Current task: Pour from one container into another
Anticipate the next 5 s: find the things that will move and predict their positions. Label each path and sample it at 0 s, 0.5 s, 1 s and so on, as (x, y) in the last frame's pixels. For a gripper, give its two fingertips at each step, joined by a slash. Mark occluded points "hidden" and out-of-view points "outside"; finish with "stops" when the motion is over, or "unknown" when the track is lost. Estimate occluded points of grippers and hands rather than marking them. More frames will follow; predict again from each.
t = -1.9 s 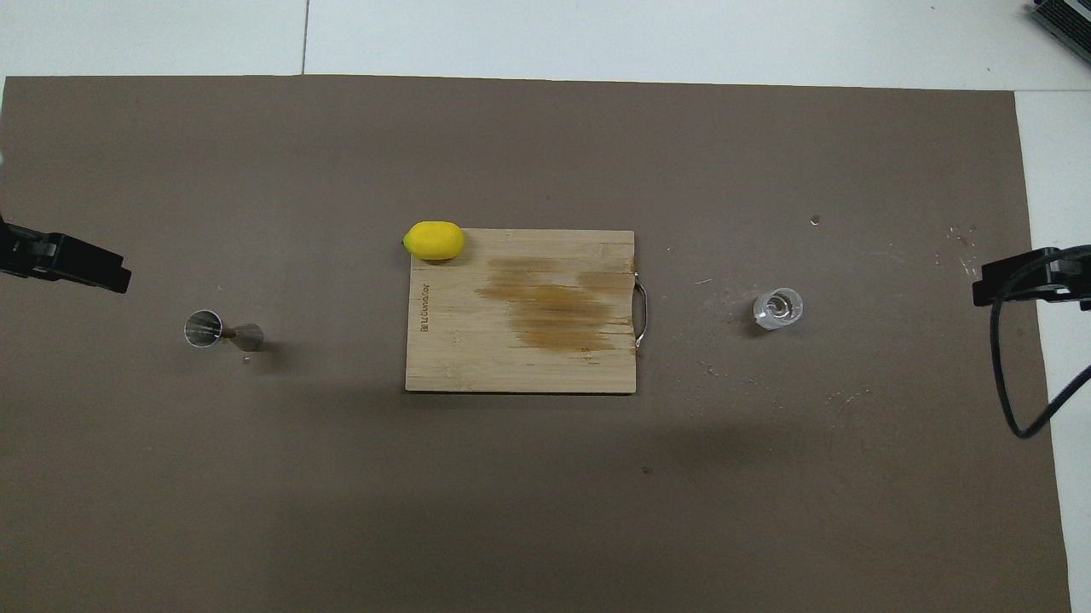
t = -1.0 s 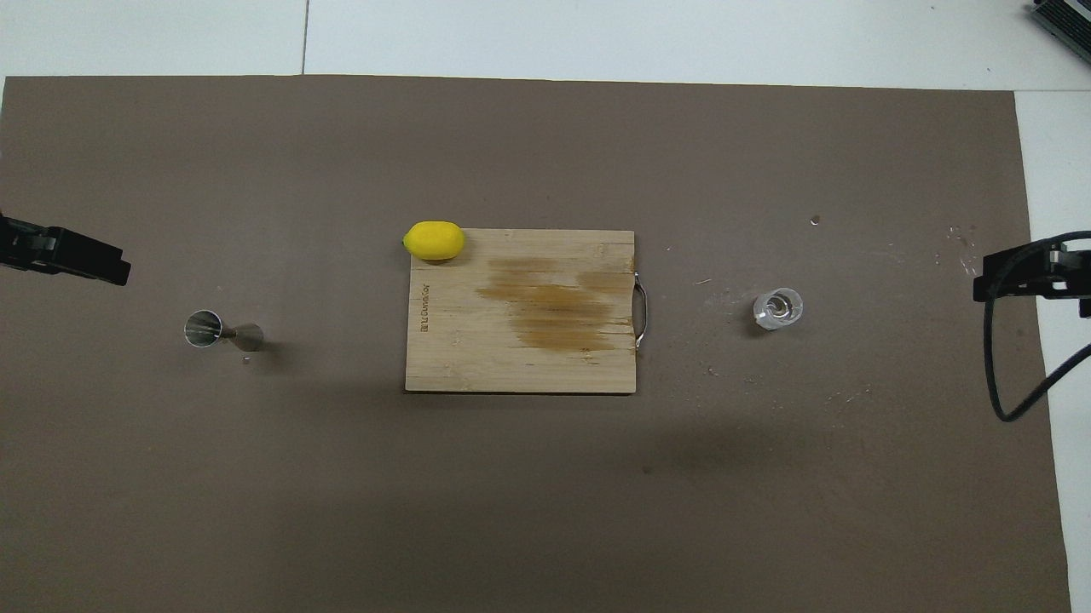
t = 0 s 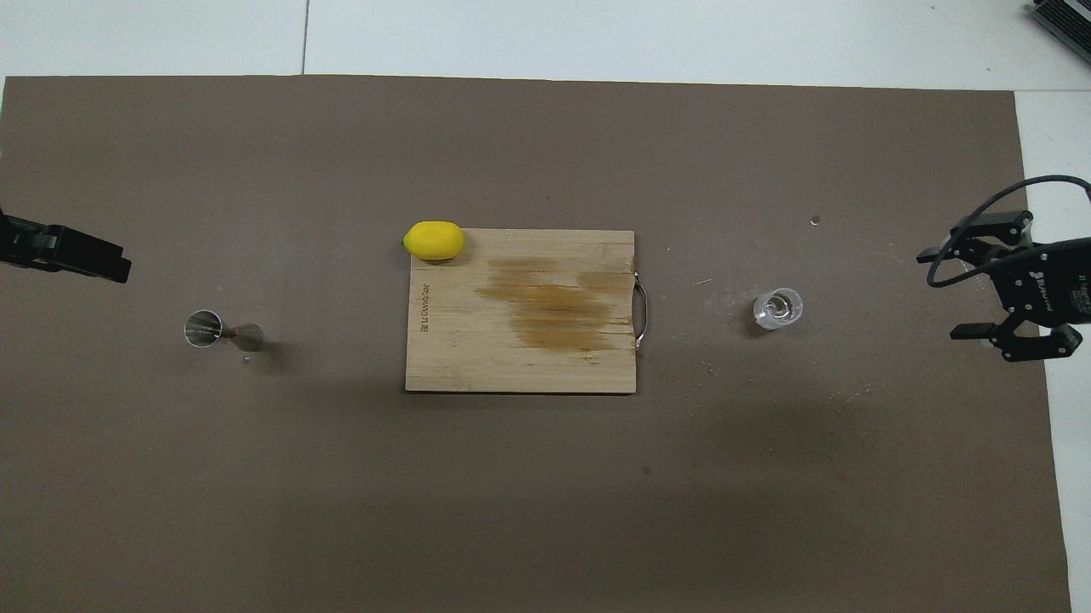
small clear glass: (777, 310) (777, 310) (777, 310) (777, 310) (777, 310) (777, 310) (777, 310) (777, 310) (778, 305) (782, 286) (796, 266)
robot's left gripper: (118, 269)/(25, 256) (128, 277)/(49, 262) (54, 298)/(13, 251) (91, 296)/(80, 237) (121, 345)/(133, 277) (135, 354)/(144, 286) (167, 359)/(172, 294) (193, 374)/(200, 308) (204, 378)/(209, 312) (211, 374)/(214, 310) (212, 369)/(212, 305)
robot's right gripper: (954, 327)/(923, 258) (883, 339)/(867, 269) (852, 344)/(847, 280) (802, 347)/(794, 289) (795, 340)/(787, 282) (787, 338)/(778, 282) (779, 337)/(770, 280) (775, 334)/(767, 284) (767, 323)/(763, 292) (771, 301)/(768, 270) (785, 282)/(784, 248)

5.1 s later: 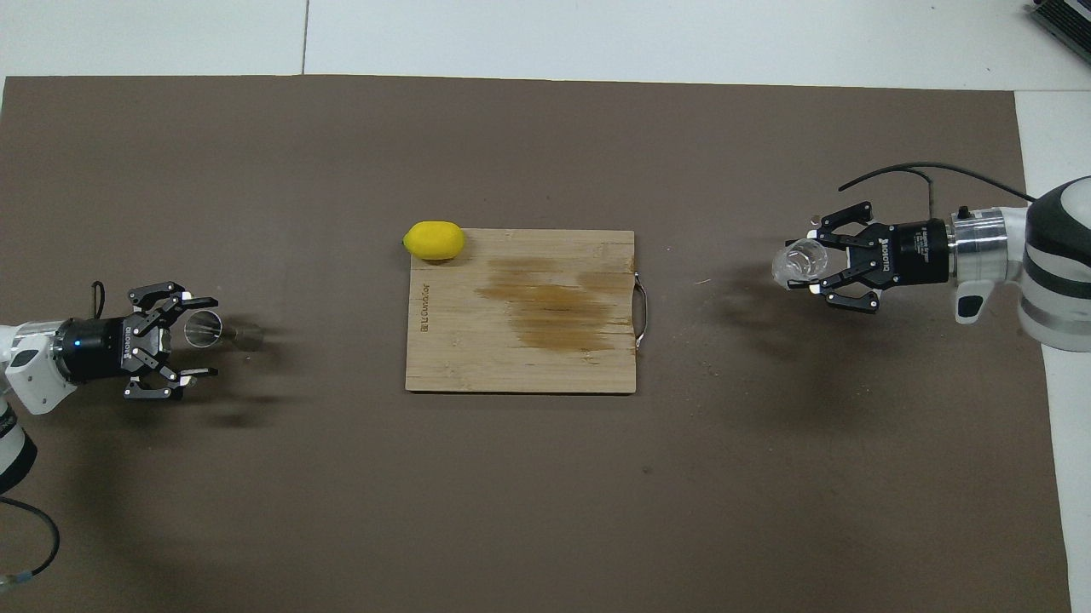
metal jigger: (222, 332) (222, 332) (222, 332) (222, 332) (216, 329) (227, 326) (243, 319) (285, 306) (355, 299) (428, 295) (510, 301)
small clear glass: (799, 262) (796, 262) (808, 249) (815, 241) (817, 233) (815, 233) (816, 230) stops
robot's left gripper: (212, 368)/(212, 304) (214, 362)/(214, 306) (217, 350)/(216, 301) (226, 343)/(225, 300) (228, 329)/(227, 310) (240, 328)/(240, 311) (259, 320)/(260, 302) (305, 304)/(305, 286) (388, 296)/(387, 278) (463, 289)/(461, 271) (553, 298)/(548, 279)
robot's right gripper: (786, 281)/(785, 247) (783, 281)/(781, 246) (791, 271)/(790, 234) (799, 259)/(800, 221) (799, 254)/(801, 216) (797, 254)/(799, 216) (798, 252)/(800, 214) (800, 250)/(802, 212) stops

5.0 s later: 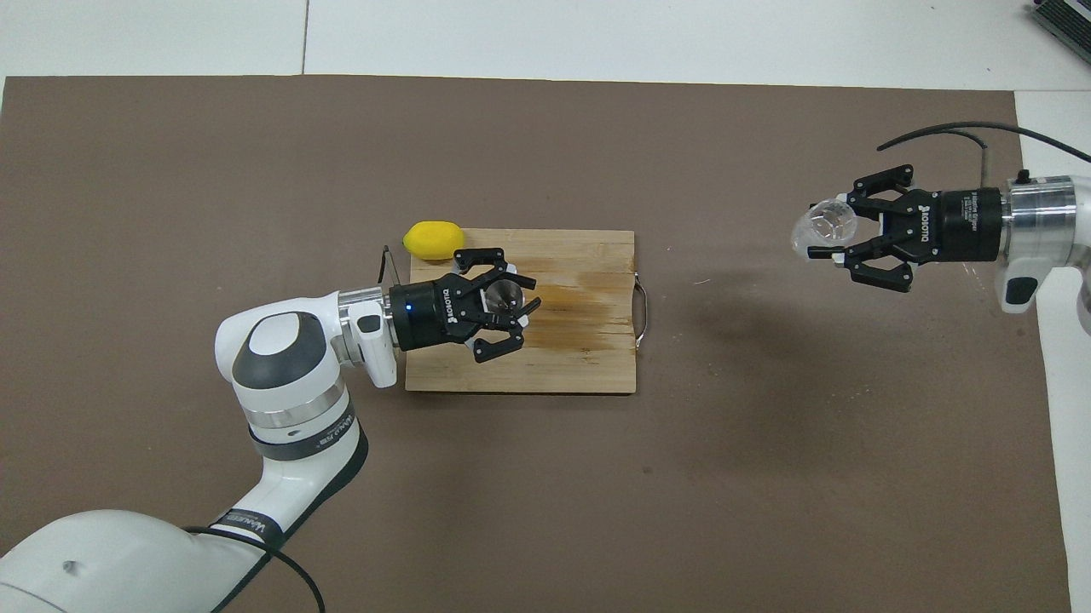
metal jigger: (506, 300) (554, 310) (558, 307) (561, 305) (561, 305) (565, 305) (571, 307) stops
small clear glass: (823, 228) (819, 226) (793, 224) (772, 228) stops
robot's left gripper: (547, 296)/(543, 278) (597, 303)/(590, 285) (601, 301)/(593, 284) (603, 295)/(595, 279) (600, 296)/(592, 279) (603, 299)/(593, 278) (608, 303)/(593, 273) (608, 314)/(583, 265) (607, 320)/(577, 262) (607, 317)/(577, 259) (601, 306)/(570, 248)
robot's right gripper: (806, 249)/(808, 212) (801, 248)/(803, 211) (772, 249)/(773, 210) (753, 250)/(756, 212) stops

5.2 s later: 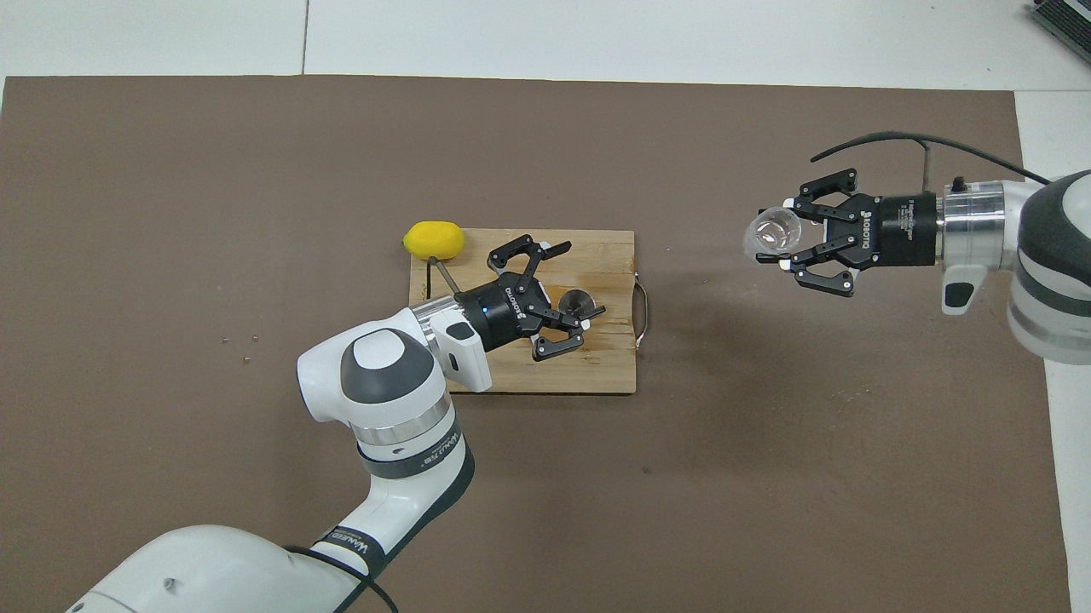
small clear glass: (772, 235) (747, 241) (714, 249) (659, 268) (638, 279) (620, 288) (620, 288) (616, 292) stops
robot's left gripper: (601, 302)/(570, 243) (593, 292)/(559, 231) (516, 292)/(480, 226) (382, 296)/(353, 226) (224, 327)/(206, 253) (78, 333)/(71, 255) outside outside outside outside (49, 241)/outside
robot's right gripper: (756, 255)/(758, 217) (751, 257)/(753, 218) (699, 271)/(699, 232) (652, 291)/(650, 253) (633, 302)/(630, 263) (617, 310)/(614, 271) stops

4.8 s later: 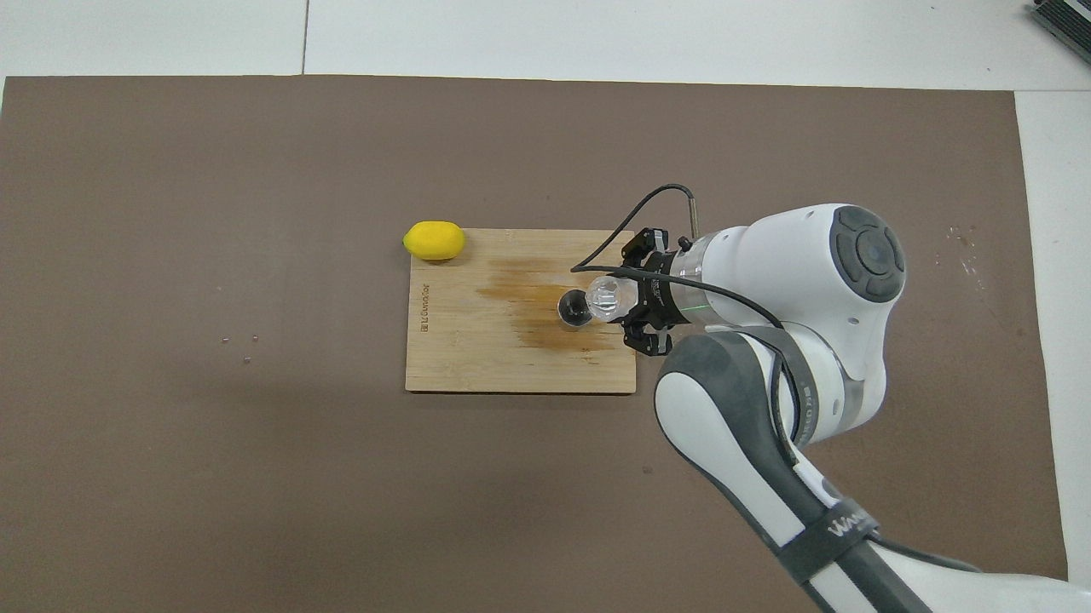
small clear glass: (612, 298) (610, 296) (609, 298) (605, 299) (604, 300) (603, 300) (602, 301) (601, 300) stops
robot's left gripper: outside (97, 233)/(9, 232) (134, 251)/(46, 248) (164, 259)/(73, 250) (150, 263)/(59, 256) (164, 270)/(72, 261) (146, 265)/(54, 258) (140, 265)/(48, 259) stops

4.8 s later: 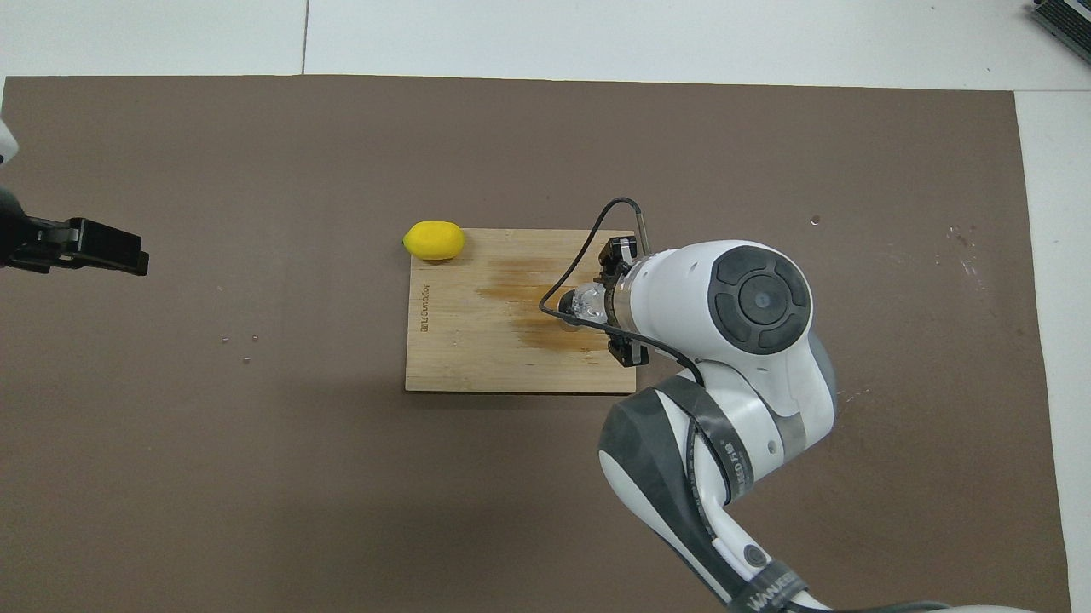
small clear glass: (590, 303) (600, 293) (610, 283) (620, 273) (701, 247) (774, 242) (783, 256) (785, 272) (787, 287) (778, 294) (772, 298)
robot's right gripper: (606, 318)/(602, 280) (609, 316)/(606, 279) (602, 315)/(603, 277) (616, 294)/(620, 255) (691, 269)/(695, 230) (759, 263)/(764, 224) (761, 264)/(767, 229) (775, 287)/(779, 254) (771, 302)/(774, 270) (764, 307)/(767, 275) (759, 313)/(761, 281)

